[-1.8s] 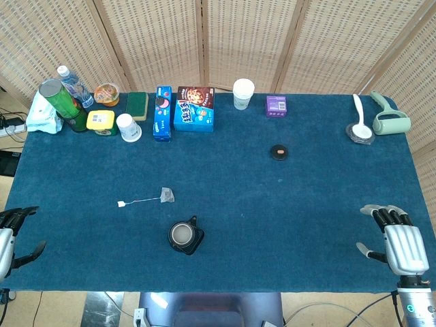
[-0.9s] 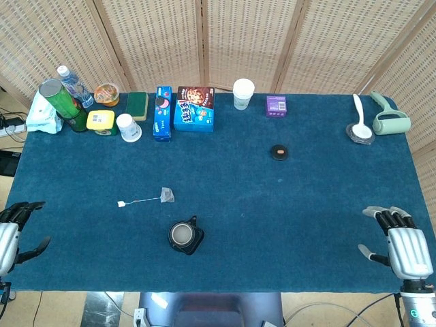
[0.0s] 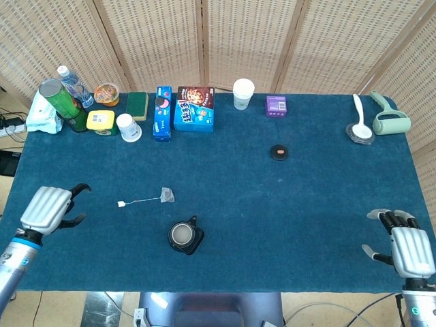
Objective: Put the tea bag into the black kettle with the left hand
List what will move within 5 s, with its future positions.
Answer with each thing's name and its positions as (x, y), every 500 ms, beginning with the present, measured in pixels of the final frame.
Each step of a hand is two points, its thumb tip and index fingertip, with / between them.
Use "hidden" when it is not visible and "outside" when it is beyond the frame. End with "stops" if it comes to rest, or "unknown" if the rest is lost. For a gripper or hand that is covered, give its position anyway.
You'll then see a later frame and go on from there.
left robot hand: (85, 215)/(91, 190) (101, 209)/(105, 192) (111, 205)/(114, 194) (117, 204)/(119, 195) (121, 204)/(123, 197) (123, 205)/(125, 199) (123, 205)/(123, 201) (122, 205)/(123, 202) (122, 202)/(123, 200) (127, 188)/(128, 185) (143, 187)/(144, 184)
right robot hand: (362, 246)/(367, 216) (362, 243)/(366, 214) (361, 241)/(365, 213) (362, 241)/(366, 213) (364, 241)/(368, 214) (365, 242)/(371, 214) (366, 242)/(372, 215) (367, 243)/(373, 216) (366, 243)/(372, 216) (366, 245)/(373, 218) (370, 249)/(376, 221)

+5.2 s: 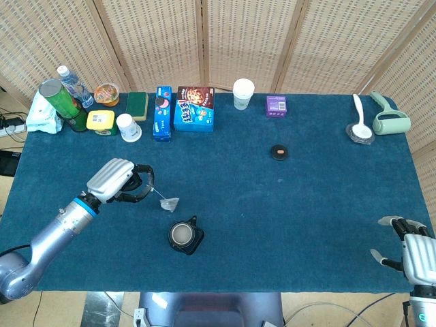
tea bag with string and tag: (169, 204) (163, 221) (200, 221) (184, 225) (185, 232) (180, 236) stops
left robot hand: (151, 188)/(152, 185) (170, 201)/(171, 198) (176, 219)/(178, 216) (177, 222)/(179, 219) (172, 226)/(174, 223) (167, 227)/(169, 225) (164, 222)/(166, 219) (153, 211)/(155, 209) (149, 214)/(154, 205) (148, 218)/(164, 196) (150, 222)/(171, 210)
right robot hand: (371, 250)/(378, 222) (374, 252)/(381, 224) (379, 255)/(388, 227) (381, 254)/(390, 227) (381, 255)/(390, 227) (381, 255)/(390, 227) (381, 256)/(390, 229) stops

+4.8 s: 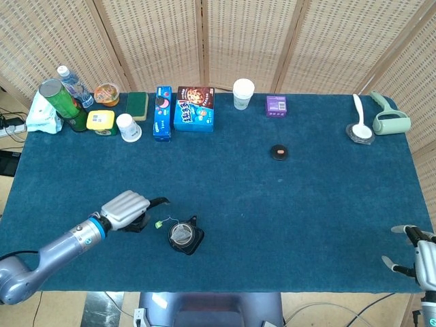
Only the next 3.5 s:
left robot hand: (149, 217)/(170, 203) (152, 230)/(172, 220) (154, 237)/(174, 231) (161, 238)/(179, 233) (163, 233)/(183, 226) (156, 220)/(176, 212) (106, 212)/(116, 183) (40, 225)/(34, 190)
right robot hand: (382, 257)/(391, 230) (385, 258)/(394, 232) (387, 260)/(397, 233) (390, 262)/(401, 235) (390, 261)/(401, 235) (386, 258)/(395, 231) (372, 248)/(378, 220) (357, 243)/(360, 213)

